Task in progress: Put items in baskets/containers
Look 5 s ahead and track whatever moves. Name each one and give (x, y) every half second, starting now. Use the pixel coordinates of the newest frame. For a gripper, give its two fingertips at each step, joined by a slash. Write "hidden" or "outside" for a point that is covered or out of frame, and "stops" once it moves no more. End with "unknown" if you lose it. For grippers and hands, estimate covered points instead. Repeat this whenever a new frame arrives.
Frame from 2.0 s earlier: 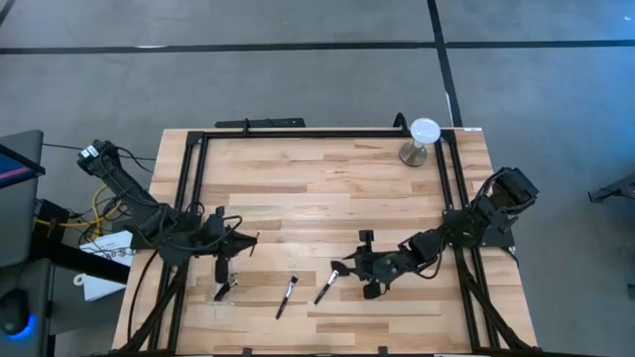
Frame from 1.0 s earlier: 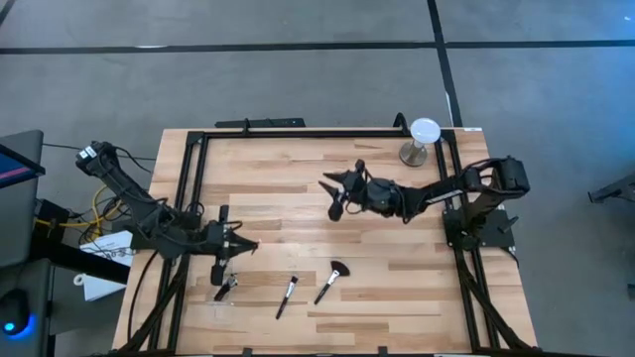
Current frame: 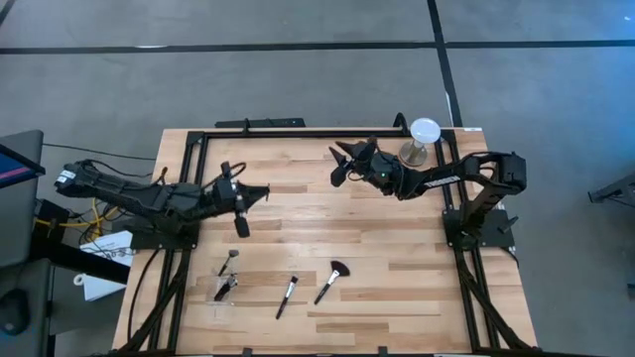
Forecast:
robot's left gripper: (270, 189)/(270, 189) (273, 177)/(273, 178) (274, 181)/(274, 182) (256, 179)/(256, 180) (249, 231)/(249, 232) (229, 266)/(229, 267) (228, 279)/(227, 280) (231, 276)/(228, 281) (232, 272)/(226, 282) (268, 272)/(266, 284) (291, 274)/(292, 285)
robot's right gripper: (329, 148)/(334, 143) (337, 140)/(343, 136) (337, 136)/(343, 133) (328, 141)/(334, 135) (319, 200)/(322, 192) (326, 227)/(328, 219) (332, 254)/(335, 246) (342, 267)/(344, 259) (342, 266)/(345, 257) (342, 266)/(345, 258) (347, 270)/(349, 262)

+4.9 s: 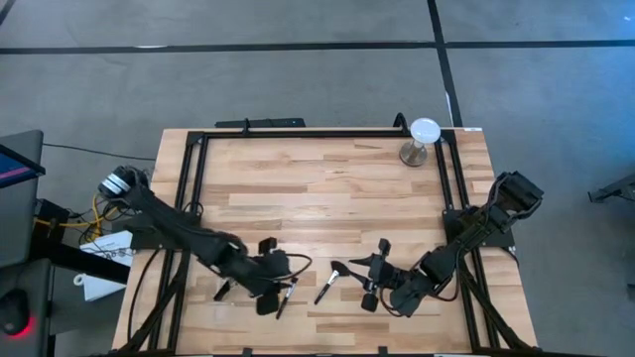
slim makeup brush: (287, 297) (287, 297) (286, 297) (282, 294) (278, 292) (272, 286) (261, 271) (247, 265) (233, 265) (224, 265) (225, 267)
robot's left gripper: (291, 274)/(291, 285) (287, 277)/(291, 286) (286, 283)/(293, 290) (285, 287)/(292, 293) (279, 284)/(281, 287) (276, 278)/(278, 280) (277, 258)/(277, 260) (248, 260)/(248, 263) (232, 258)/(232, 261) stops
robot's right gripper: (346, 270)/(348, 262) (355, 264)/(357, 256) (358, 257)/(359, 249) (358, 253)/(360, 245) (359, 257)/(361, 249) (359, 258)/(361, 250) (361, 262)/(363, 254) (358, 262)/(360, 254) (355, 267)/(357, 259) (352, 276)/(354, 268) (353, 277)/(355, 270)

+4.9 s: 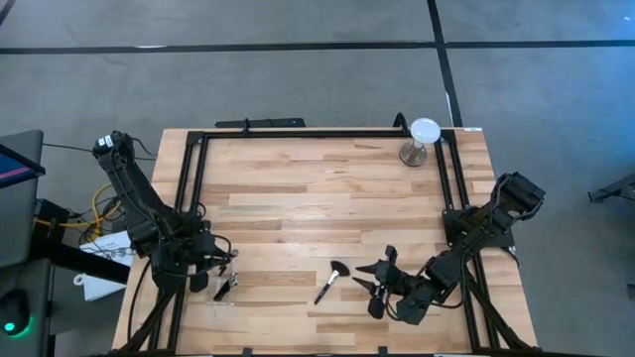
robot's left gripper: (231, 257)/(231, 261) (235, 254)/(233, 268) (239, 263)/(237, 275) (254, 262)/(253, 273) (253, 252)/(252, 261) (246, 257)/(245, 264) (275, 257)/(274, 264) (306, 262)/(304, 278) (308, 265)/(305, 281) (314, 272)/(311, 287) (314, 256)/(311, 271)
robot's right gripper: (353, 278)/(355, 270) (352, 278)/(355, 270) (352, 277)/(355, 269) (347, 279)/(349, 272) (346, 279)/(349, 271) (346, 279)/(349, 271) (346, 279)/(349, 271) (347, 279)/(349, 271) (349, 283)/(352, 275) (348, 281)/(351, 273) (338, 281)/(341, 274)

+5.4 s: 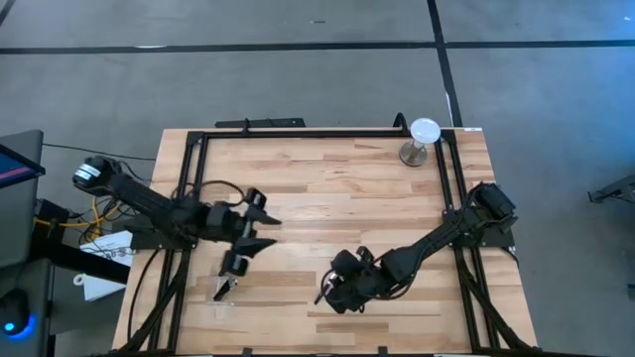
robot's left gripper: (282, 223)/(277, 240) (279, 234)/(273, 251) (257, 226)/(252, 242) (254, 213)/(251, 230) (256, 213)/(254, 229) (254, 211)/(253, 228) (258, 209)/(257, 226) (257, 209)/(256, 226) (258, 210)/(255, 227) (271, 241)/(265, 256) (276, 272)/(269, 287)
robot's right gripper: (330, 280)/(334, 273) (330, 286)/(335, 281) (322, 288)/(329, 284) (321, 283)/(328, 280) (323, 291)/(331, 289) (324, 286)/(336, 284) (326, 288)/(336, 286) (335, 289)/(337, 288) (350, 294)/(351, 292) (347, 290)/(348, 288) (347, 277)/(348, 275)

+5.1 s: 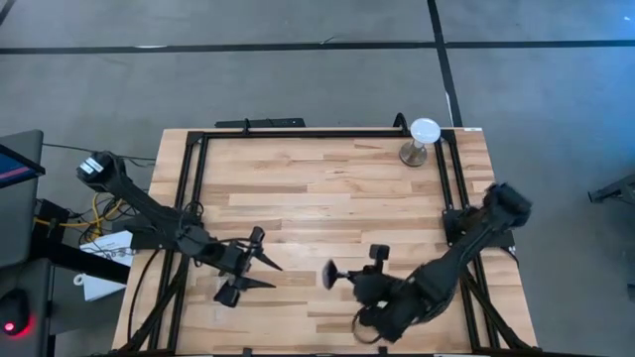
fan makeup brush: (338, 276) (340, 277) (335, 271) (336, 266) (336, 261) (335, 258) (335, 255) (327, 258) (324, 257) (323, 254) (301, 262)
robot's left gripper: (282, 271)/(275, 287) (304, 266)/(300, 281) (328, 271)/(324, 291) (329, 260)/(326, 286) (330, 248)/(330, 273) (330, 247)/(331, 272) (330, 242)/(331, 267) (331, 240)/(332, 264) (331, 243)/(332, 261) (332, 250)/(332, 255) (314, 251)/(314, 255)
robot's right gripper: (348, 276)/(349, 273) (350, 281)/(349, 278) (335, 275)/(335, 272) (335, 267)/(335, 264) (335, 267)/(335, 263) (335, 265)/(334, 261) (333, 259)/(333, 256) (327, 264)/(327, 261) (323, 265)/(323, 261) (323, 263)/(323, 258) (324, 262)/(324, 254)

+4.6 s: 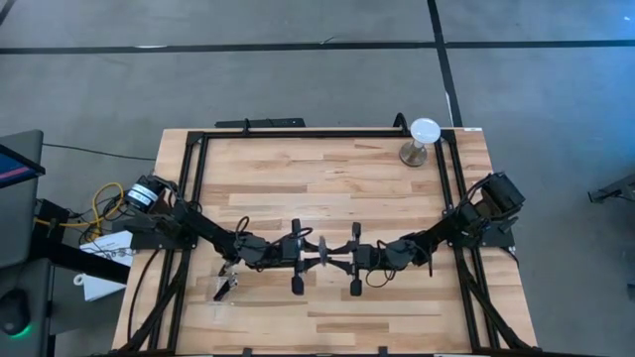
fan makeup brush: (323, 254) (296, 264) (268, 274) (240, 285) (239, 265) (228, 262) (219, 266) stops
robot's left gripper: (332, 250)/(332, 255) (302, 251)/(303, 256) (258, 255)/(260, 261) (252, 281)/(252, 287) (264, 260)/(264, 264) (235, 263)/(234, 268) (228, 266)/(228, 271) (229, 265)/(229, 270) (228, 262)/(228, 267) (228, 262)/(228, 267) (228, 265)/(227, 272)

